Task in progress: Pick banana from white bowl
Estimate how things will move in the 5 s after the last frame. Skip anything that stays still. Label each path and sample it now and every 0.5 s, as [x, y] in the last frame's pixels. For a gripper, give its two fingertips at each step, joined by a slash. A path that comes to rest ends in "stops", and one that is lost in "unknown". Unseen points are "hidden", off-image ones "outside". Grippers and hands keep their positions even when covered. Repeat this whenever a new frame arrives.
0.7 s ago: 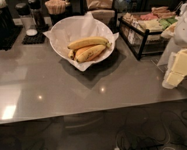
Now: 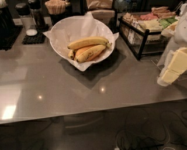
gripper with pale yellow fingers: [162, 83]/[162, 34] [149, 70]/[152, 25] [136, 57]/[142, 17] [122, 45]/[129, 9] [114, 41]/[122, 7] [109, 40]/[117, 8] [96, 38]/[105, 13] [95, 36]/[101, 18] [93, 38]/[100, 20] [92, 40]/[98, 23] [92, 42]/[98, 25]

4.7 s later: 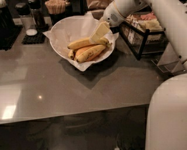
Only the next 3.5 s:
long yellow banana: [89, 42] [89, 42] [89, 42] [89, 42] [89, 41] [89, 40] [93, 35] [99, 29]
gripper with pale yellow fingers: [92, 41]/[98, 24] [92, 43]/[98, 26] [92, 44]/[98, 28] [91, 45]/[97, 31] [93, 44]/[96, 35] [94, 42]/[96, 34] [99, 38]/[101, 30] [105, 31]/[107, 23]

